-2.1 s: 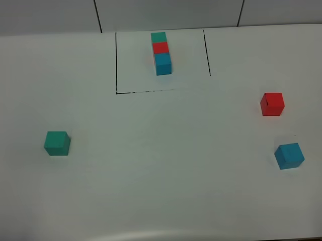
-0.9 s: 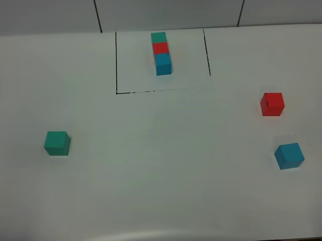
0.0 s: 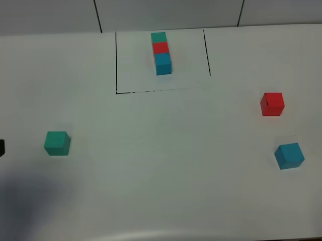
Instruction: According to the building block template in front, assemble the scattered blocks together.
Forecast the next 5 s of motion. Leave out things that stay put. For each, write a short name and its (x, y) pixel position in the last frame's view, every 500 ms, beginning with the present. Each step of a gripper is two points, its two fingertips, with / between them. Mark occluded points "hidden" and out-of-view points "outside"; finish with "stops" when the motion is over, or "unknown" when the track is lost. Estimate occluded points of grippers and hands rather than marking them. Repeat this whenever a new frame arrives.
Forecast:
green cube: (57, 143) (57, 143) (57, 143) (57, 143) (57, 143) (57, 141) (90, 130) (136, 117) (175, 107) (175, 115) (175, 115)
left gripper: outside (0, 133)/(23, 134) (11, 140)/(49, 140) (23, 143)/(71, 143) (38, 143)/(70, 143) (42, 139)/(66, 142) (79, 132)/(96, 130) (131, 125)/(139, 114) (175, 121)/(175, 102) (175, 129)/(174, 109) (176, 121)/(174, 102)

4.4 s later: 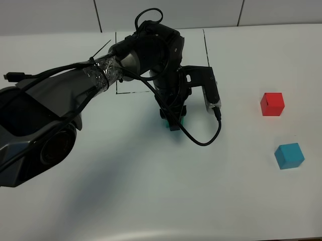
left gripper: (175, 130)/(174, 110) (176, 122)/(174, 103) (177, 114)/(174, 96) (108, 59)/(125, 66) (27, 49)/(70, 63) outside outside outside outside outside outside

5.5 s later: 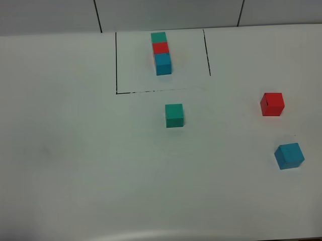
red cube: (272, 104) (272, 104) (272, 104) (272, 104) (272, 104) (272, 104) (272, 104) (272, 104) (275, 105) (251, 113) (222, 104)
right gripper: outside outside outside outside outside outside (258, 105)/(298, 99) (260, 109)/(297, 105) (265, 111)/(288, 109) (237, 120)/(255, 110) (227, 124)/(228, 105)

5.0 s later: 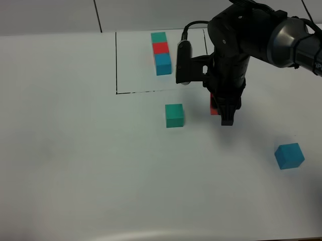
red cube: (219, 103) (203, 107) (197, 113) (194, 115) (191, 114) stops
blue cube: (289, 156) (289, 156) (289, 156) (289, 156) (289, 156) (289, 156) (289, 156) (289, 156) (289, 156) (289, 156) (283, 150)
right gripper: (227, 125)/(226, 104) (217, 121)/(214, 103) (210, 124)/(207, 106) (206, 126)/(204, 108) (202, 126)/(201, 108) (199, 127)/(198, 108) (196, 128)/(196, 108) (204, 121)/(206, 98) (233, 140)/(248, 122) (261, 158)/(291, 146) (274, 164)/(302, 151)

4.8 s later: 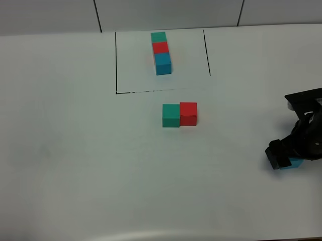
blue cube: (289, 156) (276, 143) (236, 120) (218, 115) (212, 114) (209, 113) (207, 114) (205, 114) (205, 114) (205, 116) (205, 117)
right gripper: (276, 168)/(313, 159) (271, 160)/(290, 142) (247, 136)/(247, 116) (230, 132)/(229, 112) (226, 131)/(224, 111) (222, 131)/(221, 111) (220, 132)/(218, 111) (218, 132)/(217, 111) (223, 133)/(223, 112) (240, 135)/(250, 115) (258, 137)/(277, 117)

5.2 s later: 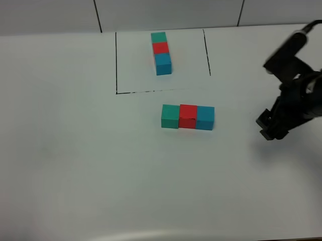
green cube: (171, 116) (171, 116) (171, 116) (171, 116) (171, 116) (171, 116) (171, 116) (170, 109) (170, 96) hidden hidden
red cube: (188, 116) (188, 116) (188, 116) (188, 116) (188, 116) (188, 116) (188, 117) (187, 113) (186, 109) (184, 119) (182, 118)
blue cube: (205, 118) (205, 118) (205, 118) (205, 118) (205, 118) (205, 118) (205, 119) (204, 118) (198, 120) (187, 135) (183, 135)
right gripper: (265, 138)/(288, 118) (250, 136)/(266, 113) (234, 134)/(244, 108) (210, 132)/(216, 103) (191, 137)/(196, 106) (185, 137)/(190, 106) (186, 135)/(190, 109) (183, 127)/(191, 108) (172, 118)/(192, 106) (173, 126)/(195, 123) (171, 125)/(192, 124)

